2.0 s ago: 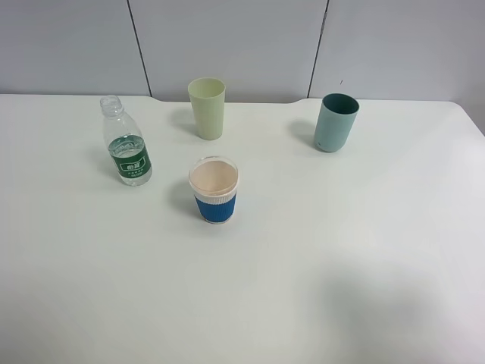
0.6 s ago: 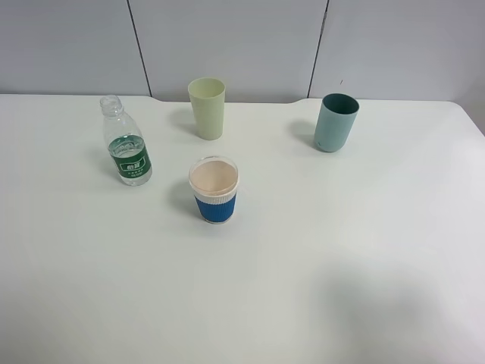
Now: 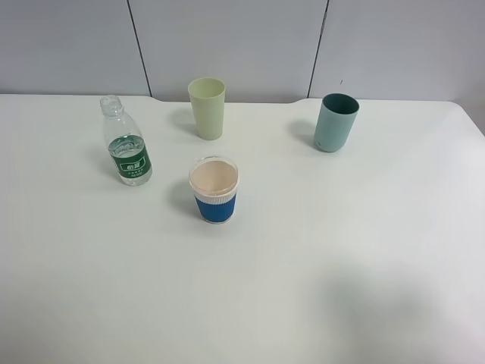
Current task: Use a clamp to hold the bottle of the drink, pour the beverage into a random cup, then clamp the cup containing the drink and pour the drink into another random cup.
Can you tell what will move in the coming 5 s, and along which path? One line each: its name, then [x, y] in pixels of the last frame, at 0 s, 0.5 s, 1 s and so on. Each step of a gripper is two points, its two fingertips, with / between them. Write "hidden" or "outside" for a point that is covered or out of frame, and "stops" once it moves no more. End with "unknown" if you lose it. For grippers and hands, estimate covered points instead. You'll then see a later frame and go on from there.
black robot gripper: outside outside outside outside outside [44, 194]/[2, 176] [71, 193]/[24, 174] [113, 192]/[58, 171] [143, 187]/[85, 167] [151, 180]/[95, 166] [155, 177]/[100, 165]

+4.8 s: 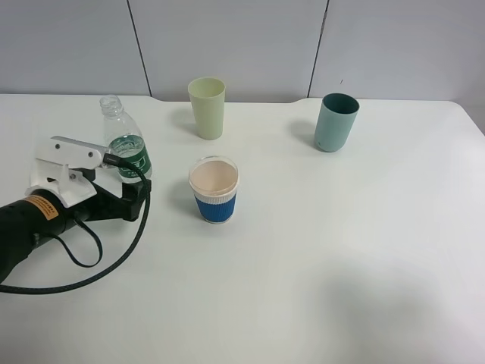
clear plastic bottle with green label: [127, 144] [127, 144] [128, 142] [134, 143] [134, 143] [124, 121] [126, 123] [129, 127] [129, 125] [127, 121] [130, 126]
black robot gripper: [151, 183]/[95, 170] [162, 169]/[107, 158] [168, 156]/[115, 146] [154, 153]/[123, 148] [153, 153]/[123, 148] [142, 135]/[109, 128] [143, 142]/[110, 127] [144, 149]/[113, 127] [142, 148]/[111, 121] [139, 144]/[110, 111] [139, 149]/[116, 104]

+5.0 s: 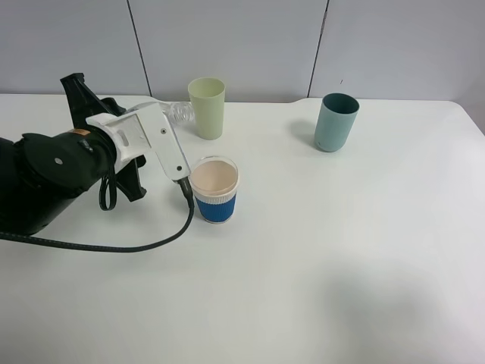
clear plastic bottle with green label: [131, 126] [143, 133] [145, 125] [146, 119] [150, 113] [151, 108] [149, 103] stops
black robot gripper: [139, 149]/[118, 105] [139, 150]/[132, 113] [139, 143]/[134, 107] [136, 137]/[136, 103] [138, 129]/[141, 95] [137, 122]/[142, 88] [134, 116]/[141, 83] stops

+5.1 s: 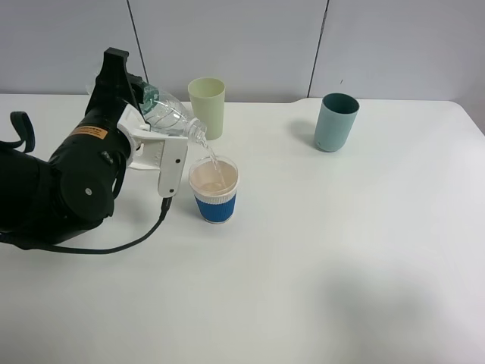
clear plastic bottle with green label: [149, 103] [149, 103] [149, 103] [150, 103] [156, 101] [163, 100] [162, 97] [149, 96] [140, 86] [119, 70] [91, 66]
black robot gripper: [132, 114]/[140, 80] [131, 113]/[141, 80] [131, 112]/[142, 80] [130, 110]/[147, 79] [134, 105]/[156, 76] [140, 99]/[166, 75] [141, 101]/[162, 74] [140, 110]/[141, 78] [157, 114]/[125, 81] [145, 91]/[105, 77] [117, 80]/[78, 76]

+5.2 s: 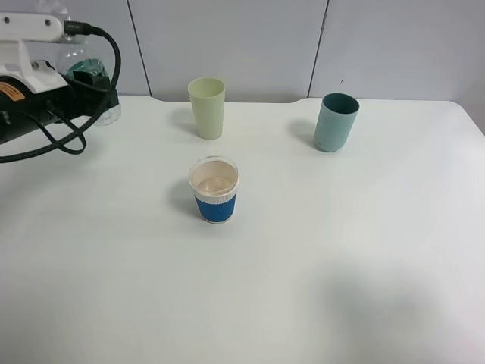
clear plastic bottle with green label: [82, 67] [100, 90] [108, 104] [115, 118] [122, 132] stops
black robot gripper: [107, 78]/[68, 76] [124, 101]/[89, 97] [129, 115]/[96, 110] [135, 128]/[102, 123] [140, 141]/[109, 136] [149, 141]/[105, 134] [155, 141]/[102, 133] [134, 142]/[75, 136] [98, 140]/[32, 138] [55, 115]/[3, 122] [23, 42]/[0, 36]

